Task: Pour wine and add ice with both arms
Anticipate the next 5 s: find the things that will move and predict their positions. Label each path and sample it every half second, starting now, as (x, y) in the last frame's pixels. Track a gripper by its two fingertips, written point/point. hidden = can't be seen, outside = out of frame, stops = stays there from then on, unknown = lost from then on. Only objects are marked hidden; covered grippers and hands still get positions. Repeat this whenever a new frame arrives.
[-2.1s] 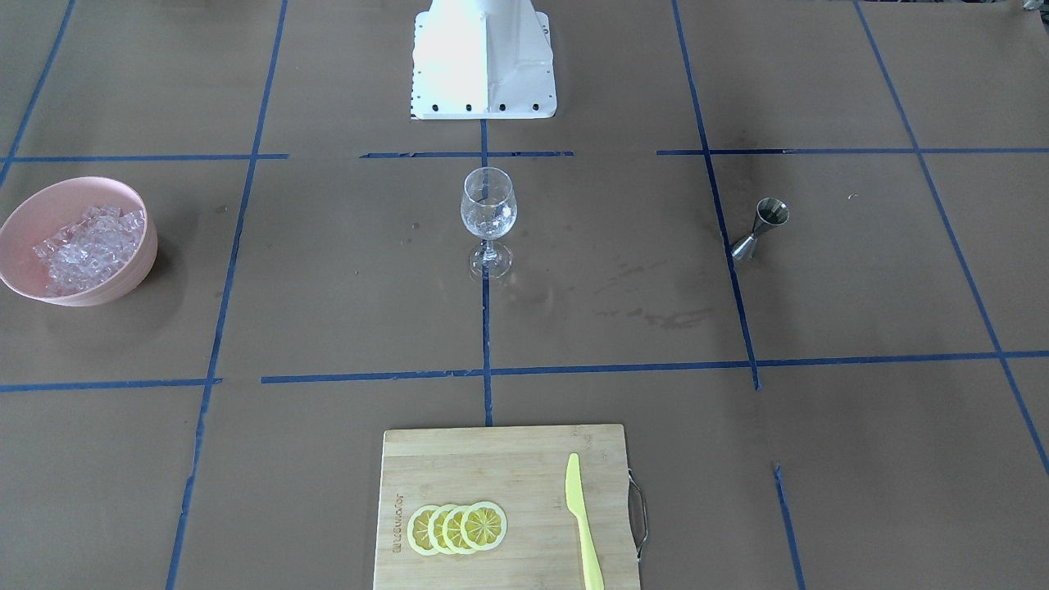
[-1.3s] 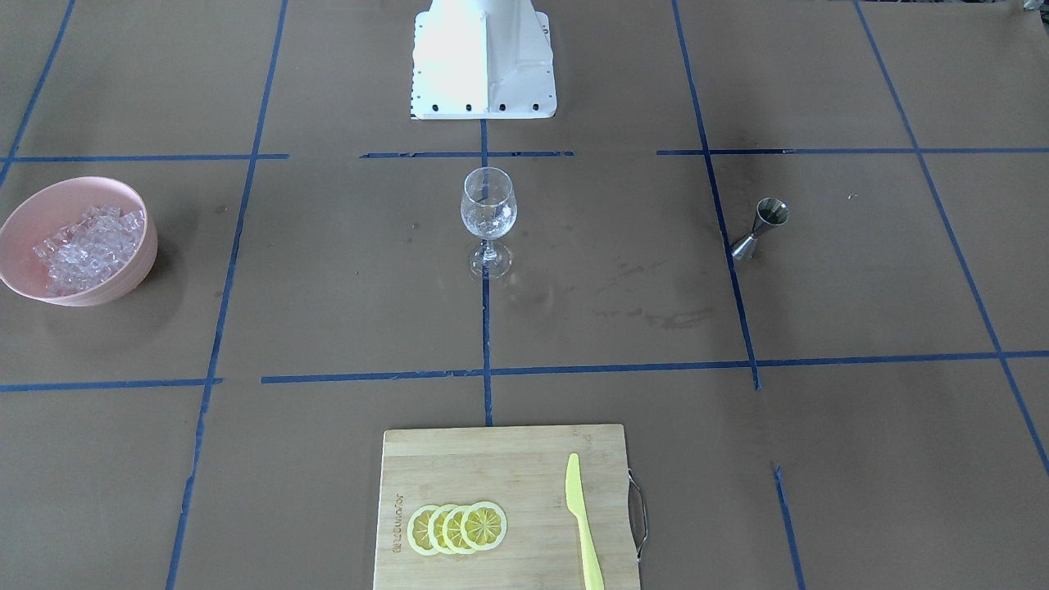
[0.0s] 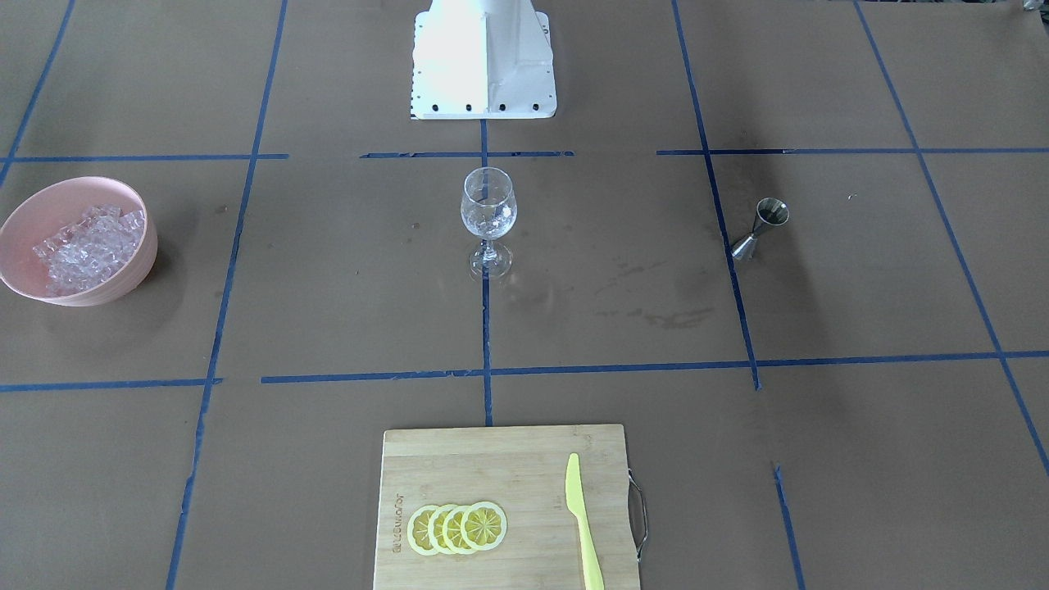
robot's left gripper: outside outside/(1038, 190) (968, 239)/(899, 210) (883, 226)/(818, 208) (833, 211)/(771, 201) (806, 213)/(747, 206) (790, 227)/(734, 222) (783, 237)/(730, 233) (772, 243)/(741, 241) (765, 244)/(748, 243) (766, 244)/(753, 243)

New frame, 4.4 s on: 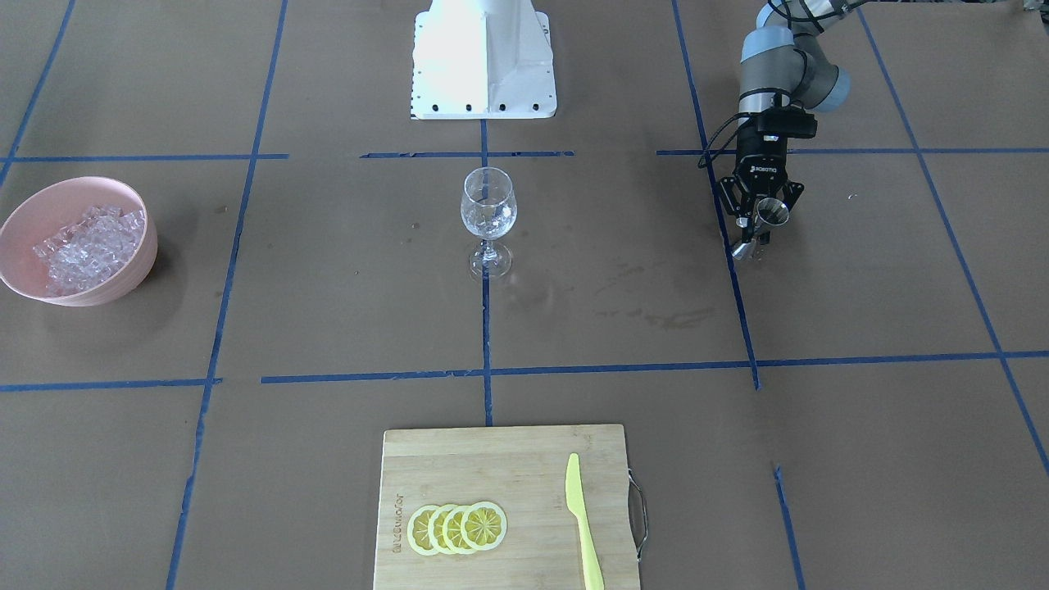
steel jigger: (759, 229) (758, 221) (757, 212) (749, 205) (708, 207) (667, 210) (611, 207) (553, 204) (543, 202) (539, 198) (537, 193)
robot's left gripper: (765, 244)/(748, 243) (765, 244)/(752, 243) (766, 238)/(753, 237) (760, 221)/(745, 220) (727, 225)/(712, 223) (672, 229)/(657, 227) (604, 227)/(589, 225) (558, 225)/(544, 224) (551, 221)/(540, 221) (546, 215)/(536, 217) (545, 211)/(537, 214)

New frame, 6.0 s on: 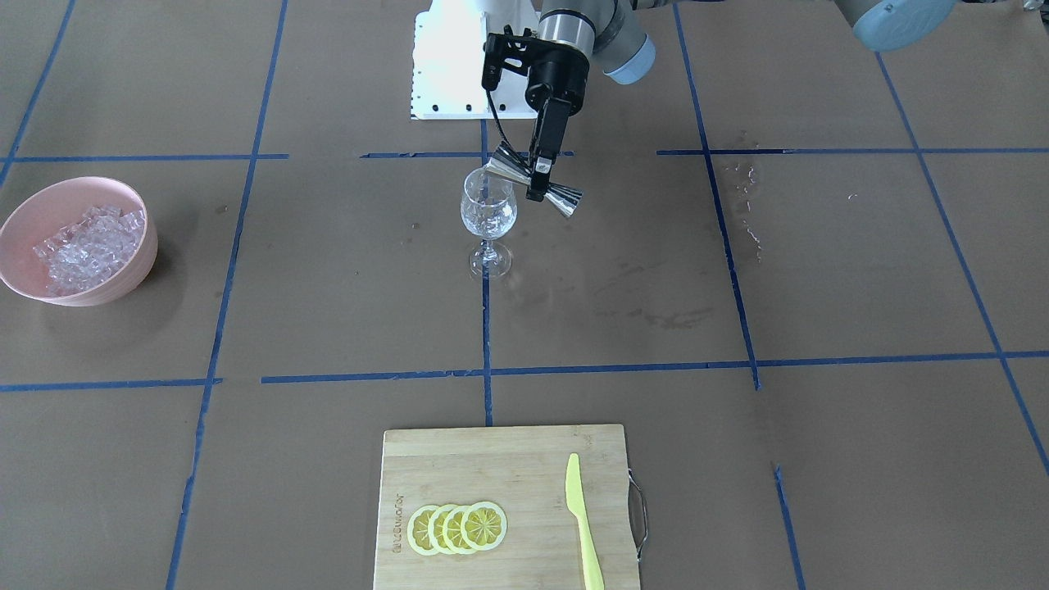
steel jigger: (534, 180) (533, 179) (531, 177) (545, 167) (558, 157) (632, 157) (725, 161) (759, 165) (778, 179) (787, 198) (787, 210)
robot's left gripper: (539, 194)/(536, 200) (535, 191)/(535, 197) (533, 190)/(535, 197) (536, 172)/(534, 180) (552, 166)/(546, 173) (641, 170)/(630, 174) (732, 178)/(717, 178) (778, 185)/(764, 183) (762, 199)/(750, 194) (784, 218)/(772, 215) (786, 230)/(773, 228)

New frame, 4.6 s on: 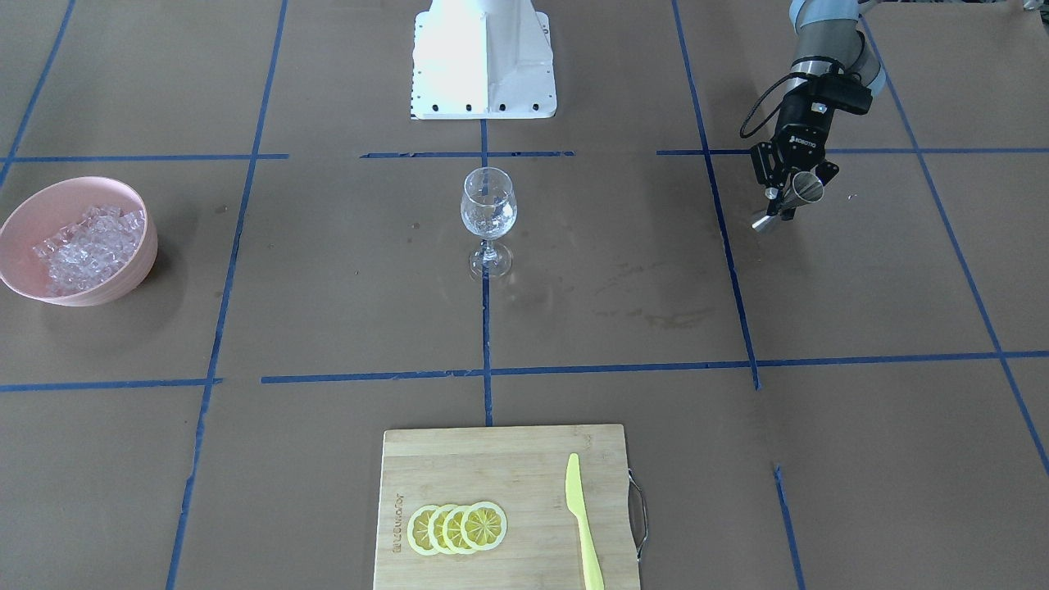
steel jigger: (788, 200) (787, 211) (779, 215) (770, 218) (765, 219) stops
robot's left gripper: (786, 220)/(774, 216) (786, 231)/(773, 228) (777, 234)/(765, 231) (770, 235)/(758, 232) (762, 235)/(750, 233) (762, 235)/(748, 232) (771, 235)/(741, 229) (786, 230)/(733, 219) (807, 221)/(752, 211) (811, 209)/(753, 198) (836, 234)/(774, 218)

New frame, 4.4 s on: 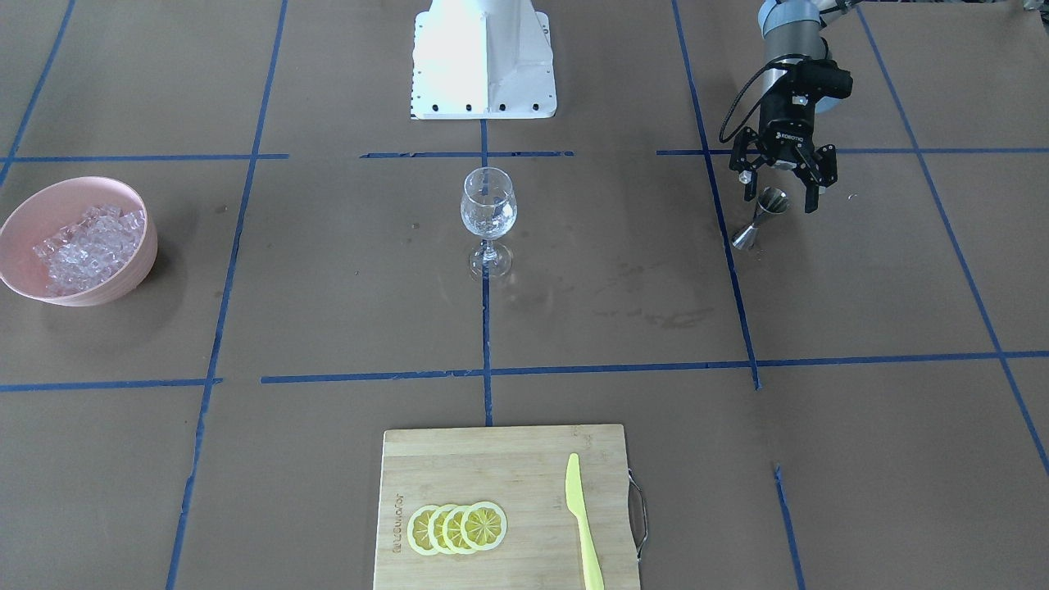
robot's left gripper: (811, 211)/(754, 200) (828, 226)/(766, 211) (910, 279)/(837, 261) outside/(992, 305) outside outside outside outside outside stops
robot's right gripper: outside outside outside outside outside outside outside outside outside (25, 204)/outside (67, 222)/(7, 233)

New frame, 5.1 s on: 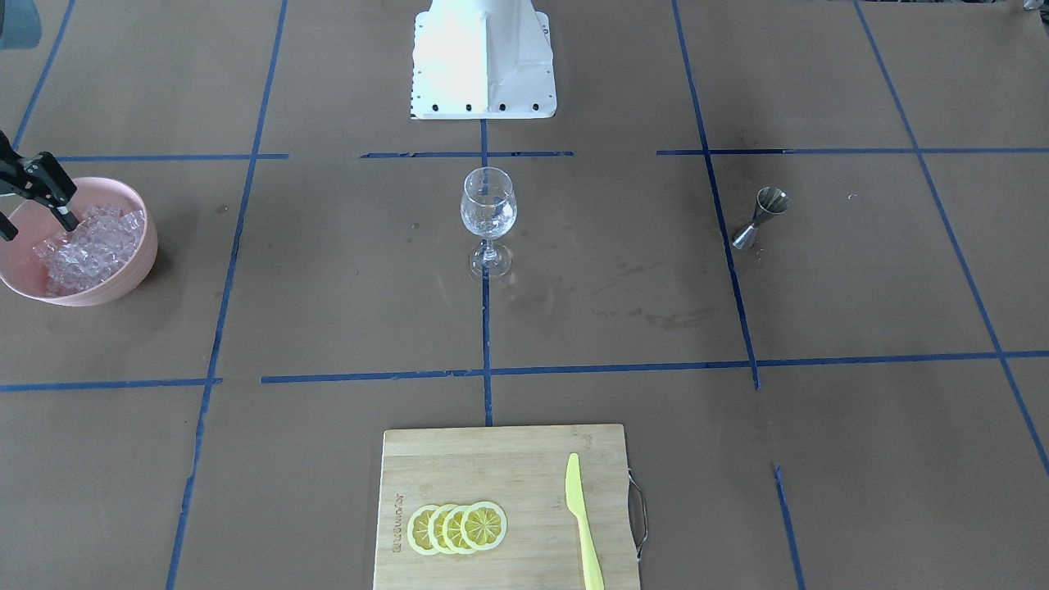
clear ice cube: (70, 257) (70, 257) (70, 257) (74, 250) (80, 239) (153, 239) (281, 218) (401, 196) (442, 185) (478, 180) (484, 205)
robot's right gripper: (77, 229)/(20, 238) (94, 246)/(51, 253) (100, 258)/(61, 264) (92, 259)/(73, 262) (101, 243)/(83, 247) (168, 244)/(149, 250) (299, 239)/(278, 244) (428, 200)/(407, 203) (481, 188)/(461, 190) (492, 181)/(471, 184) (512, 172)/(455, 179)

